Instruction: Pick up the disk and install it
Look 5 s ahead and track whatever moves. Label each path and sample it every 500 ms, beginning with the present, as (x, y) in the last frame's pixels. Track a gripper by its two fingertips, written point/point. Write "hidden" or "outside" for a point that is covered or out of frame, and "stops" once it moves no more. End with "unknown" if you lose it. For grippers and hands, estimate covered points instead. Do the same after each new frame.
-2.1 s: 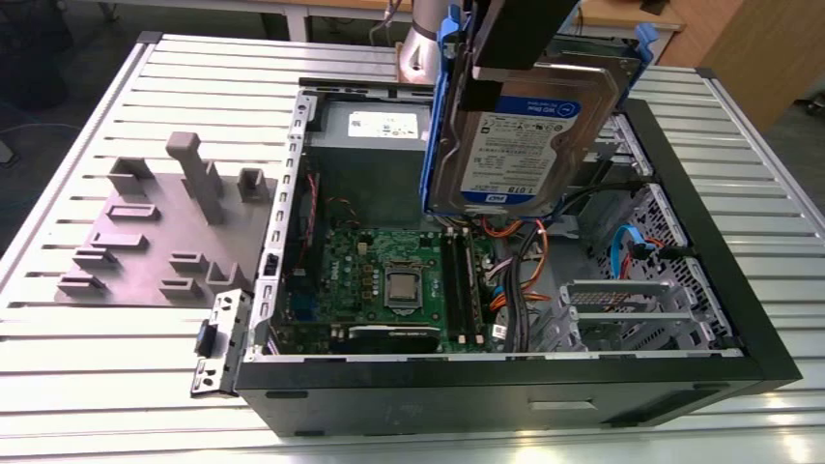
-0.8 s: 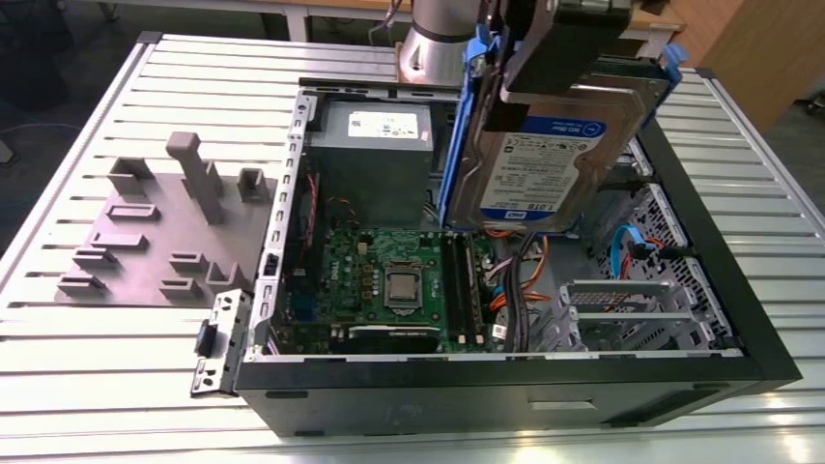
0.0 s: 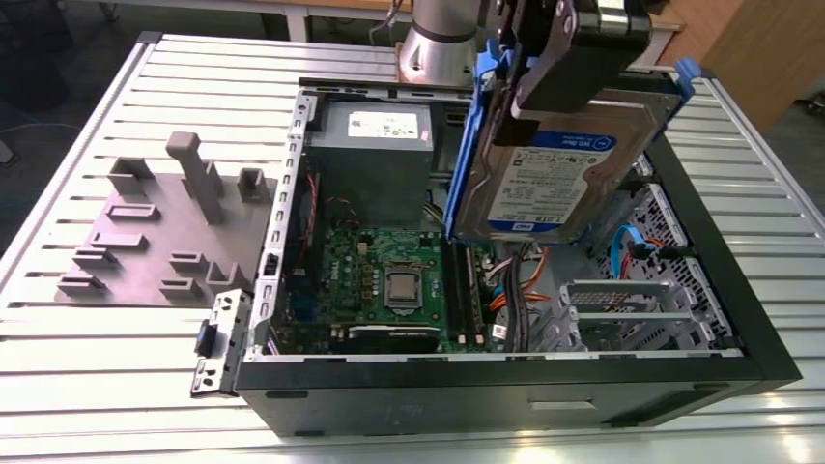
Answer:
hard disk in blue caddy: (559, 156) (571, 164) (583, 173) (595, 181) (607, 189) (616, 193) (625, 196) (634, 200) (643, 204) (656, 212) (670, 220)
gripper: (509, 106)/(515, 136) (513, 121)/(520, 153) (530, 131)/(539, 164) (550, 136)/(559, 170) (560, 141)/(570, 174) (562, 146)/(572, 179) (564, 148)/(574, 182) (578, 151)/(589, 184) (591, 156)/(602, 189) (601, 165)/(613, 199) (614, 173)/(627, 207)

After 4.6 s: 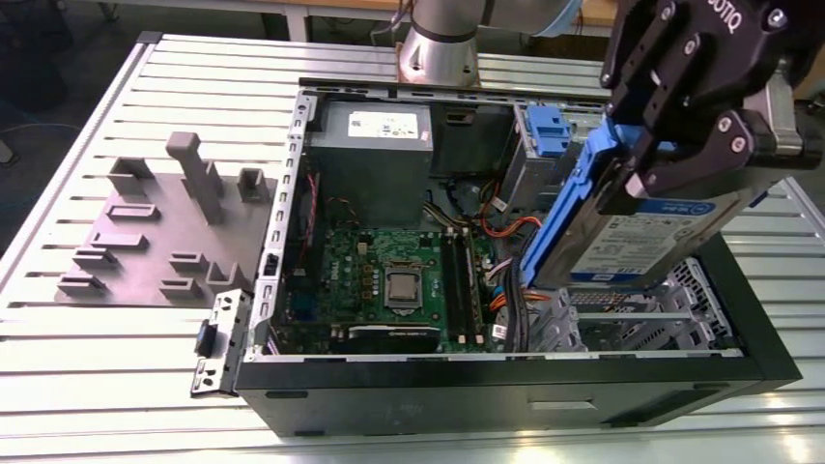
hard disk in blue caddy: (659, 214) (673, 222) (684, 228) (689, 232) (693, 235) (696, 238) (694, 240) (693, 241) stops
gripper: (603, 167)/(616, 201) (617, 175)/(630, 209) (634, 181)/(648, 215) (650, 187)/(664, 220) (658, 191)/(673, 224) (661, 195)/(676, 228) (662, 199)/(677, 232) (663, 202)/(677, 234) (662, 202)/(676, 235) stops

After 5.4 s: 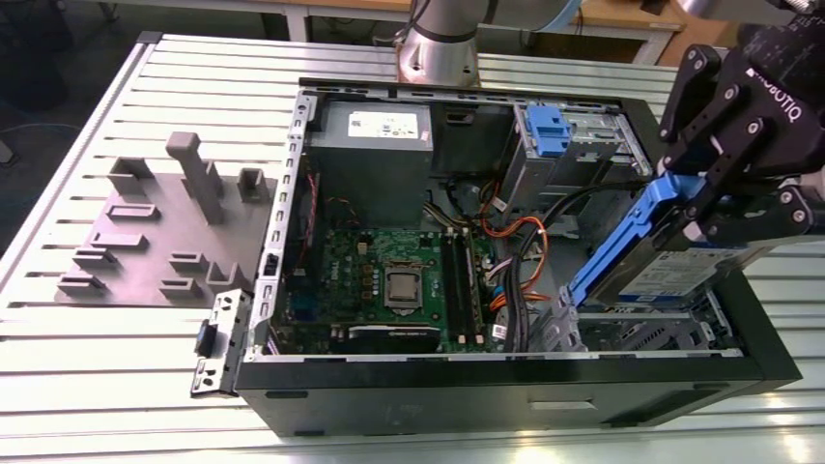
hard disk in blue caddy: (687, 246) (686, 247) (685, 247) (685, 247) (685, 247) (680, 251) (660, 269) (640, 288) (619, 306) (611, 313) (611, 313)
gripper: (658, 208)/(671, 240) (656, 209)/(670, 241) (654, 212)/(668, 244) (654, 213)/(667, 245) (654, 213)/(667, 245) (654, 213)/(667, 245) (652, 208)/(669, 249) (648, 214)/(664, 254) (642, 223)/(657, 262) (640, 242)/(646, 260) (637, 258)/(638, 259)

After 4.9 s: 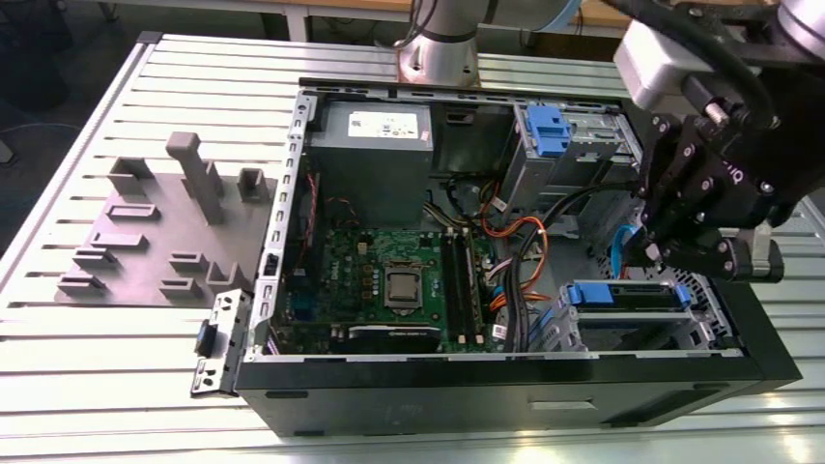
gripper: (638, 256)/(639, 259) (634, 264)/(634, 264) (629, 270)/(629, 271) (623, 276)/(624, 277) (618, 282)/(618, 282) (613, 287)/(614, 288) (611, 290)/(611, 290) (610, 290)/(610, 291) (610, 290)/(610, 291) (615, 290)/(616, 291) (638, 291)/(638, 291)

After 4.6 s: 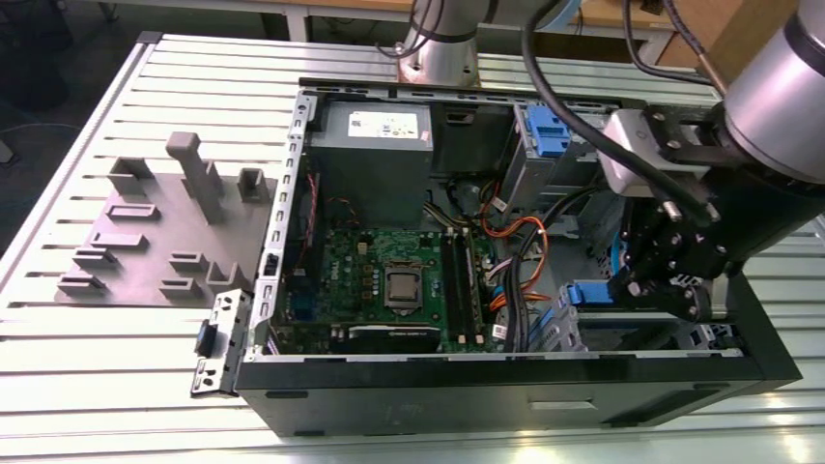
gripper: (620, 290)/(620, 291) (643, 291)/(643, 291) (660, 290)/(660, 291) (663, 287)/(663, 288) (667, 282)/(668, 282) (679, 281)/(679, 281) (690, 280)/(690, 281) (694, 279)/(694, 280) (694, 270)/(694, 271) (688, 257)/(688, 258) (685, 250)/(685, 251)

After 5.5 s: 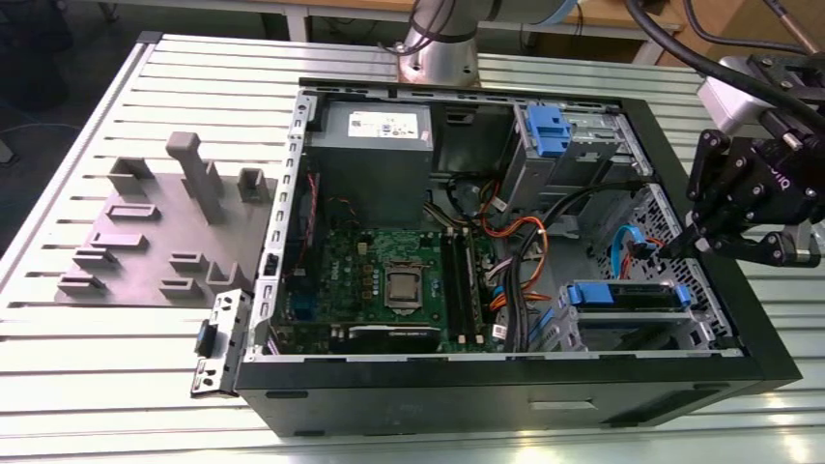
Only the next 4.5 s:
gripper: (685, 250)/(685, 251) (685, 250)/(685, 251) (685, 250)/(685, 251) (679, 248)/(679, 249) (676, 247)/(676, 248) (674, 245)/(675, 246) (673, 240)/(673, 241) (670, 234)/(676, 248) stops

